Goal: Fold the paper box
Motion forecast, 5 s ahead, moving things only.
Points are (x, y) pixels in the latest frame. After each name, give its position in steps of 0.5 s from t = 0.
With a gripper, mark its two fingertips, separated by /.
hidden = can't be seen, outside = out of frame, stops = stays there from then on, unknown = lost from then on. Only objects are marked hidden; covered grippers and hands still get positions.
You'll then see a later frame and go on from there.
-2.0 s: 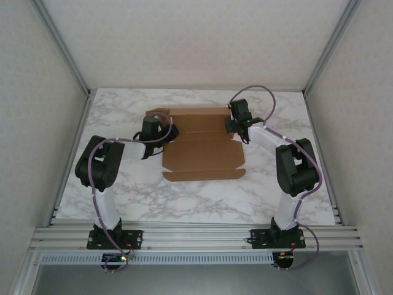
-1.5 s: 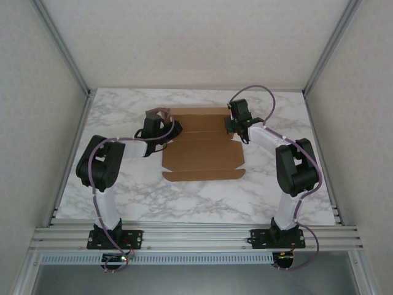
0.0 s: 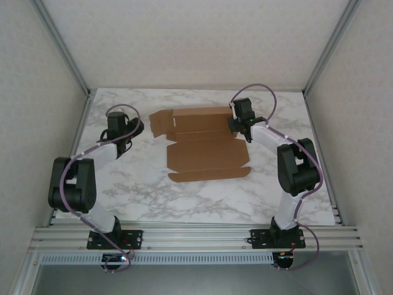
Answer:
robot's left gripper: (130, 128)/(139, 123) (141, 125)/(149, 122) (154, 130)/(162, 128) (160, 130)/(169, 129) (163, 125)/(172, 127) (169, 120)/(179, 124) (170, 121)/(179, 125) (168, 127)/(177, 131) (168, 123)/(176, 127) (172, 126)/(180, 130) (168, 117)/(178, 120)

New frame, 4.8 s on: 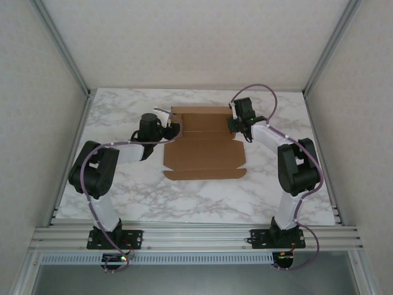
robot's left gripper: (168, 120)/(178, 123) (169, 118)/(177, 119) (170, 118)/(172, 118) (169, 116)/(170, 116) (169, 116)/(170, 116) (164, 125)/(171, 123) (164, 125)/(172, 124) (166, 126)/(175, 125) (172, 127)/(181, 128) (171, 128)/(180, 131) (173, 126)/(178, 127)

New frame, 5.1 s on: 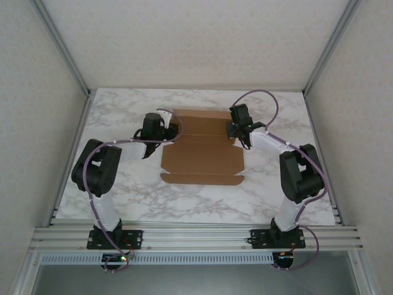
robot's left gripper: (173, 125)/(177, 126) (171, 122)/(172, 122) (169, 122)/(171, 122) (169, 129)/(171, 129) (168, 133)/(176, 133) (166, 131)/(176, 132) (160, 120)/(170, 120) (164, 123)/(175, 121) stops
robot's right gripper: (234, 128)/(236, 128) (231, 131)/(233, 131) (230, 131)/(231, 131) (232, 132)/(233, 132) (232, 132)/(233, 132) (234, 132)/(235, 132) (233, 131)/(234, 131) (233, 131)/(234, 131) (222, 131)/(237, 128) (228, 128)/(242, 127) (229, 120)/(241, 122)

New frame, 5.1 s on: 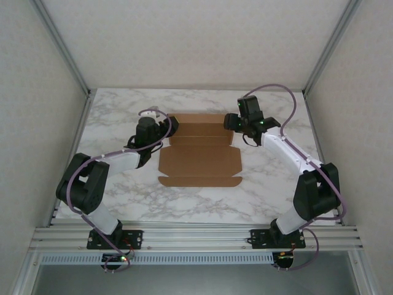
brown cardboard box: (200, 151) (200, 151) (200, 151) (200, 151) (200, 151) (200, 151) (201, 134) (204, 125) (202, 124) (201, 124) (210, 127)
robot's left gripper: (166, 123)/(175, 119) (164, 120)/(174, 116) (154, 129)/(166, 127) (149, 137)/(161, 134) (151, 134)/(162, 130) (150, 135)/(161, 130) (152, 123)/(163, 118) (150, 108)/(161, 102) (141, 118)/(151, 111) (142, 126)/(152, 119) (138, 123)/(147, 116)
robot's right gripper: (228, 121)/(241, 123) (233, 129)/(250, 131) (237, 127)/(252, 130) (237, 138)/(250, 143) (229, 112)/(233, 113) (225, 118)/(226, 118) (228, 105)/(229, 105) (232, 130)/(235, 131) (224, 131)/(234, 133) (222, 129)/(229, 130) (229, 145)/(235, 149)

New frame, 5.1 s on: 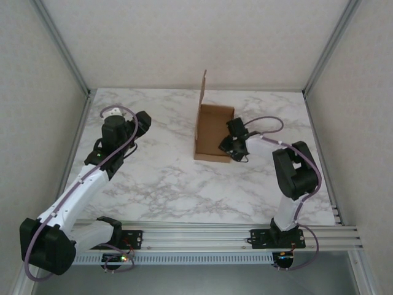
brown cardboard box: (212, 127) (204, 125) (196, 123) (196, 124) (200, 127) (204, 129) stops
robot's left gripper: (135, 122)/(145, 114) (130, 124)/(140, 115) (129, 131)/(140, 122) (126, 132)/(137, 123) (128, 127)/(140, 121) (147, 127)/(162, 131) (152, 115)/(164, 122) (159, 111)/(167, 118) (167, 113)/(168, 114) stops
robot's right gripper: (223, 148)/(231, 154) (205, 147)/(222, 154) (211, 114)/(230, 111) (218, 121)/(225, 119) (230, 144)/(233, 144) (232, 155)/(236, 154) (231, 156)/(236, 155) (230, 155)/(235, 155) (231, 146)/(239, 145) (234, 122)/(250, 118) (242, 116)/(256, 111)

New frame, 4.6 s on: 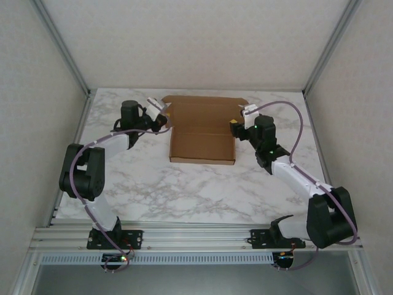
brown cardboard box: (204, 128) (204, 127) (204, 126) (203, 125) (201, 124) (200, 122) (200, 131) (200, 139) (199, 146) (198, 146) (197, 148)
robot's left gripper: (168, 115)/(169, 115) (168, 115)/(168, 115) (168, 115)/(168, 115) (168, 115)/(168, 115) (168, 113)/(168, 113) (170, 111)/(170, 111) (169, 122)/(170, 122) (167, 131)/(168, 131) (168, 135)/(168, 135) (166, 130)/(166, 130) (164, 140)/(164, 140)
robot's right gripper: (234, 121)/(249, 116) (240, 114)/(254, 108) (237, 114)/(243, 110) (235, 116)/(239, 114) (232, 112)/(233, 111) (231, 111)/(232, 111) (230, 119)/(231, 119) (229, 127)/(230, 127) (229, 131)/(231, 131) (225, 130)/(227, 130) (223, 131)/(225, 131)

